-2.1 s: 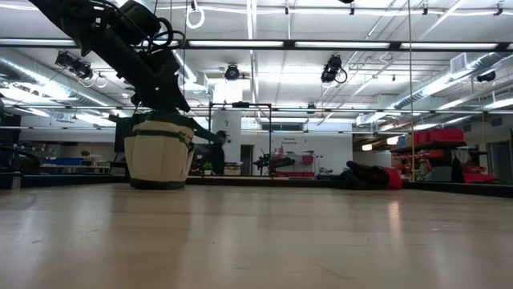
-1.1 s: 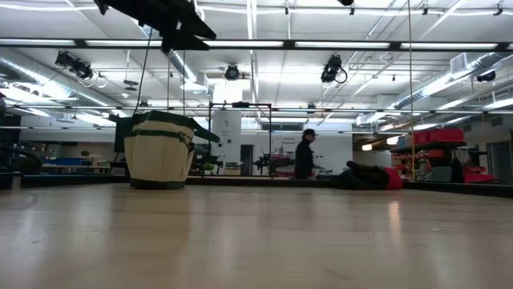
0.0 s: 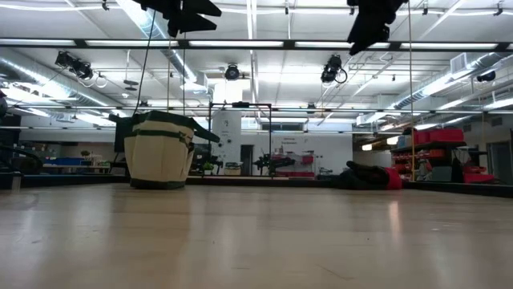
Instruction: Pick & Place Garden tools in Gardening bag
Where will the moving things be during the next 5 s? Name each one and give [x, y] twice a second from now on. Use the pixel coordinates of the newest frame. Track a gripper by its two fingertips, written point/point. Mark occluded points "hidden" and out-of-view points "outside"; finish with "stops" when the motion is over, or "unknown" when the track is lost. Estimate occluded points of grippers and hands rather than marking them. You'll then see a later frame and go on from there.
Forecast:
robot's left gripper: [216, 27]/[220, 14] [216, 27]/[220, 14] [214, 28]/[220, 16] [213, 30]/[219, 20] [212, 30]/[218, 22] [212, 31]/[218, 22] [209, 38]/[215, 30] stops
robot's right gripper: [347, 41]/[349, 53] [361, 74]/[359, 79] [373, 85]/[368, 87] [373, 94]/[371, 91] [368, 128]/[363, 125] [362, 146]/[358, 141] [361, 157]/[357, 150] [361, 167]/[355, 157] [362, 165]/[355, 154] [340, 162]/[336, 151] [359, 183]/[352, 172]

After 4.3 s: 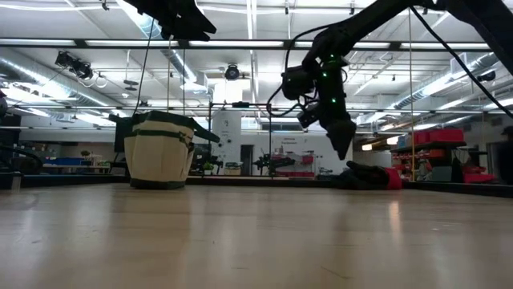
black and red gardening glove: [368, 177] [368, 177] [369, 177] [369, 177] [369, 177] [370, 177] [369, 173] [365, 161] [337, 138] [310, 105] [294, 70]
robot's right gripper: [343, 159]/[337, 149] [349, 176]/[343, 164] [360, 183]/[353, 172] [356, 183]/[350, 174] [356, 181]/[353, 176] [355, 179]/[354, 178] [357, 172]/[357, 172] [343, 150]/[343, 150] [321, 124]/[321, 124] [298, 88]/[298, 88] [287, 51]/[287, 51]

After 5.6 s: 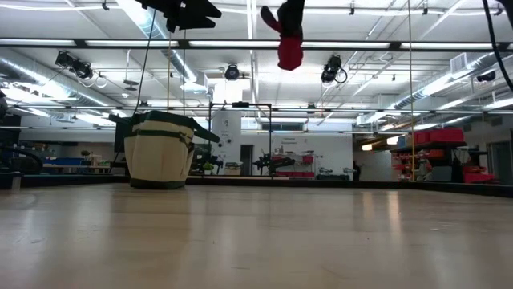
black and red gardening glove: [289, 29] [281, 17] [271, 8] [273, 10] [279, 6] [279, 3] [279, 5] [279, 8] [278, 15] [281, 16] [283, 15]
robot's left gripper: [214, 25]/[220, 15] [214, 25]/[220, 15] [214, 24]/[220, 15] [214, 24]/[220, 15] [219, 14]/[222, 0] outside [244, 2]/outside [257, 5]/outside [264, 5]/outside [287, 8]/outside outside
robot's right gripper: [288, 5]/[288, 5] outside outside outside outside outside outside outside outside stops

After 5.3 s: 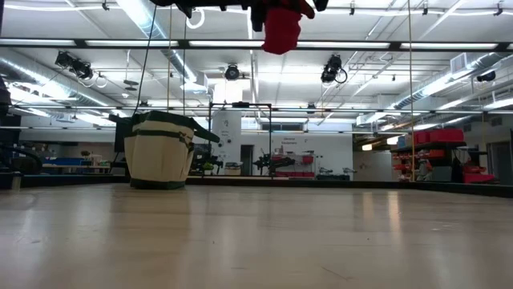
black and red gardening glove: [284, 14] [284, 13] [285, 14] [285, 14] [285, 13] [283, 13] [278, 12] [251, 14] [229, 22] [209, 34] [184, 51]
robot's left gripper: outside outside outside outside outside outside outside outside outside [227, 21]/[228, 18] [203, 37]/[203, 34]

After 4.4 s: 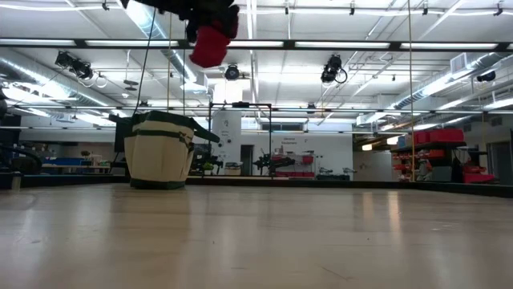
black and red gardening glove: [214, 31] [189, 47] [176, 68] [174, 81] [173, 89] [169, 102] [164, 111] [159, 111] stops
robot's left gripper: [235, 16]/[236, 13] [206, 33]/[206, 30] [197, 52]/[198, 49] [194, 76]/[195, 74] [193, 79]/[194, 77] [187, 89]/[193, 80] [185, 93]/[194, 78] [190, 68]/[198, 55] [194, 61]/[199, 51] [197, 57]/[200, 50] [198, 56]/[200, 50]

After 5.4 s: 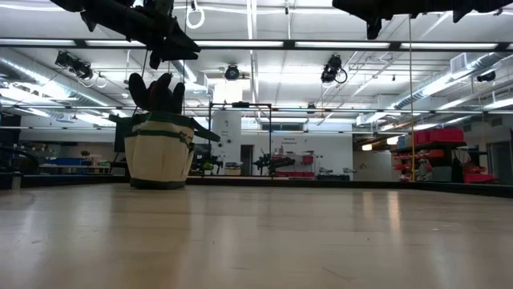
robot's right gripper: [332, 0]/[332, 0] outside outside [382, 32]/[382, 32] [392, 63]/[392, 63] [400, 65]/[400, 65] [407, 71]/[407, 71] [410, 71]/[410, 71] stops

